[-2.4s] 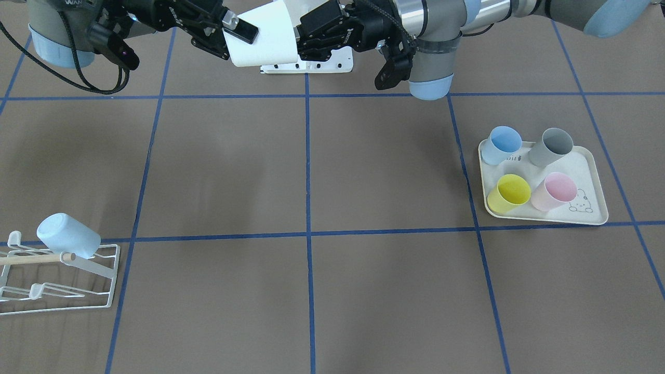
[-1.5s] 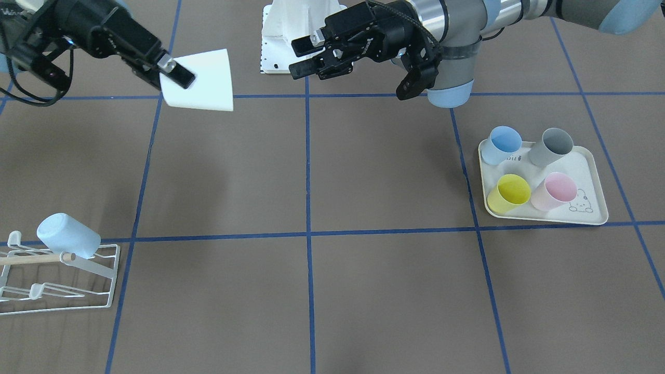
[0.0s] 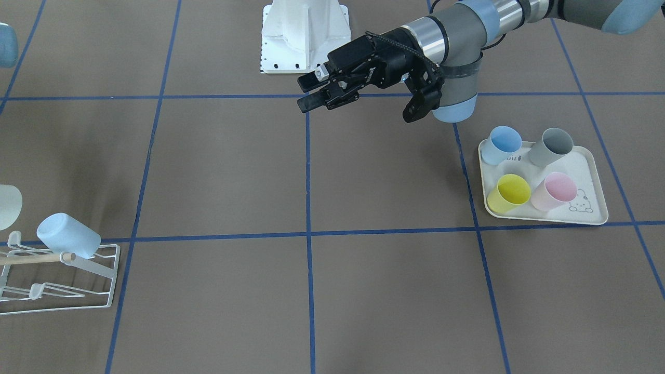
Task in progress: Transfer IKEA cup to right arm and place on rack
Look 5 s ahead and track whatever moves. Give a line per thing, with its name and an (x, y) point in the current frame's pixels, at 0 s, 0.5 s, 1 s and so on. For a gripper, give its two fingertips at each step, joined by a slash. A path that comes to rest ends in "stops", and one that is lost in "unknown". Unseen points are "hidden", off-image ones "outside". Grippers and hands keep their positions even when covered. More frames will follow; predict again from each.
white cup: (2, 207) (3, 215) (4, 224) (6, 229) (10, 233) (19, 238) (27, 242) stops
robot's left gripper: (300, 107)/(301, 86) (299, 105)/(299, 85) (298, 104)/(299, 84) (298, 104)/(299, 83) (298, 104)/(299, 83) (298, 104)/(298, 83) (301, 108)/(301, 86) (347, 168)/(330, 148) (507, 193)/(479, 182) (610, 167)/(582, 158) (621, 150)/(592, 141)
robot's right gripper: outside outside outside outside (3, 237)/outside (10, 238)/outside (19, 241)/outside (29, 229)/outside (39, 203)/outside (47, 194)/(2, 194) (56, 190)/(14, 189)

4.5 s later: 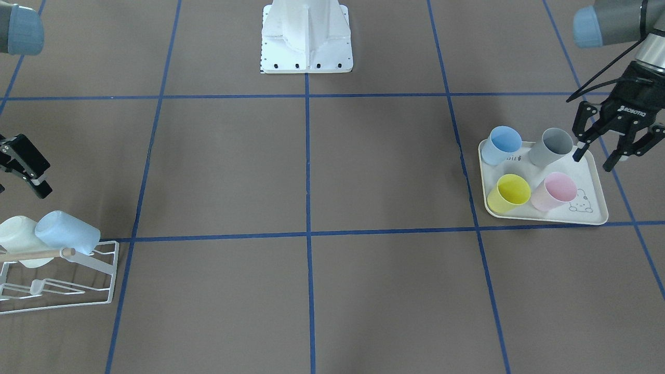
grey cup: (551, 148) (551, 148) (551, 148) (551, 148) (551, 148) (550, 148) (549, 148) (549, 148) (573, 148) (563, 140) (529, 129)
robot's left gripper: (609, 168)/(581, 159) (621, 150)/(592, 142) (624, 147)/(588, 137) (616, 143)/(581, 135) (609, 145)/(576, 137) (596, 148)/(564, 140) (583, 151)/(556, 144) (566, 151)/(564, 151) (588, 152)/(587, 152) (598, 143)/(597, 143) (545, 129)/(545, 128)
robot's right gripper: (46, 195)/(2, 194) (55, 190)/(13, 189) (61, 188)/(19, 188) (62, 187)/(20, 186) (61, 187)/(20, 186) (61, 187)/(20, 186) (61, 187)/(20, 186) (61, 187)/(20, 186) (62, 187)/(20, 186) (62, 187)/(21, 186) (68, 183)/(27, 184)

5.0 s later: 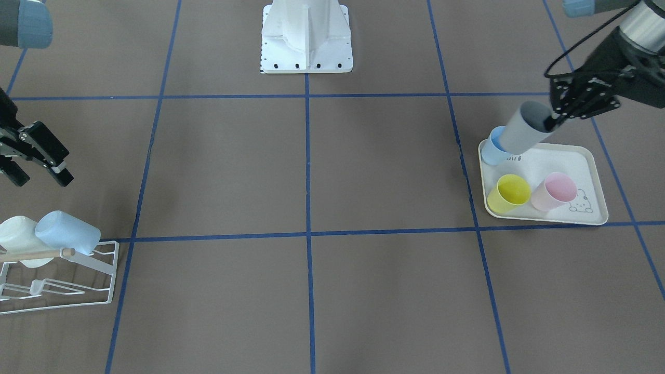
grey cup: (527, 128) (451, 125) (375, 123) (311, 116) (298, 96) (288, 82) (278, 69) (269, 57) (258, 54) (247, 52) (247, 50)
robot's left gripper: (536, 128)/(535, 128) (404, 117)/(403, 117) (344, 128)/(343, 128) (325, 122)/(325, 122) (311, 99)/(311, 98) (309, 86)/(309, 86) (297, 75)/(297, 74) (287, 67)/(287, 67) (276, 63)/(276, 62) (266, 63)/(266, 62) (264, 63)/(264, 60)
robot's right gripper: (70, 183)/(29, 183) (109, 168)/(74, 168) (141, 128)/(118, 132) (167, 93)/(158, 103) (200, 76)/(194, 89) (217, 61)/(215, 76) (234, 58)/(231, 73) (234, 60)/(234, 74) (237, 60)/(237, 72) (237, 59)/(238, 70) (242, 60)/(244, 68)

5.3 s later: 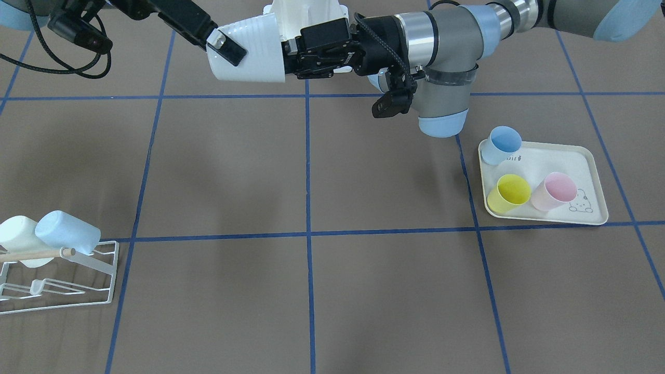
grey cup: (247, 49) (184, 98) (141, 131) hidden hidden hidden hidden hidden hidden hidden hidden
robot's left gripper: (265, 66)/(265, 57) (274, 74)/(275, 54) (279, 89)/(278, 69) (285, 106)/(283, 88) (286, 113)/(284, 95) stops
robot's right gripper: (243, 60)/(245, 68) (213, 79)/(217, 86) (95, 164)/(89, 163) outside outside outside outside outside outside outside outside

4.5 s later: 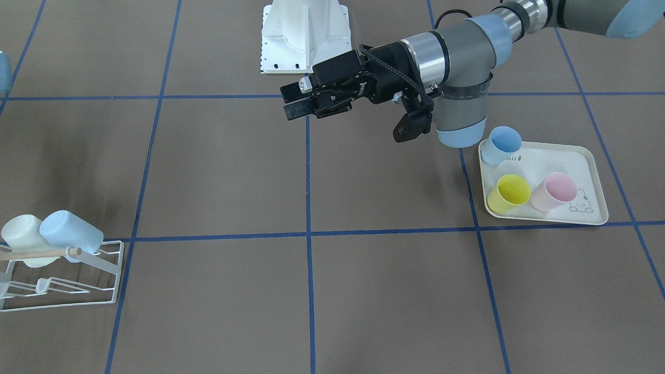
robot's left gripper: (286, 113)/(283, 96) (285, 113)/(282, 96) (285, 113)/(282, 95) (284, 112)/(281, 94) (284, 111)/(281, 94) (284, 112)/(281, 95) (285, 112)/(282, 95) (287, 115)/(284, 97) (334, 158)/(322, 140) (511, 214)/(495, 199) (631, 234)/(602, 222)
robot's right gripper: outside outside outside outside outside outside outside outside outside (15, 211)/outside (26, 189)/outside

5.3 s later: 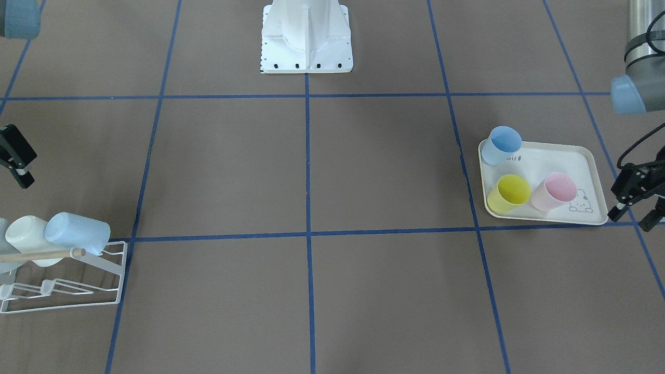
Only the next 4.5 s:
pink cup: (554, 192) (554, 192) (554, 192) (554, 192) (554, 192) (554, 191) (569, 188) (567, 172) (469, 136) (375, 102)
robot's left gripper: (641, 229)/(612, 220) (632, 224)/(603, 219) (613, 219)/(586, 215) (596, 207)/(568, 202) (586, 196)/(560, 192) (569, 194)/(562, 193) (591, 193)/(590, 193) (604, 179)/(602, 179) (476, 130)/(474, 130) (377, 108)/(376, 107)
robot's right gripper: (27, 186)/outside (32, 185)/outside (36, 183)/outside (38, 182)/outside (38, 180)/outside (36, 181)/outside (38, 182)/outside (53, 182)/(4, 182) (156, 172)/(117, 172) (237, 121)/(211, 129)

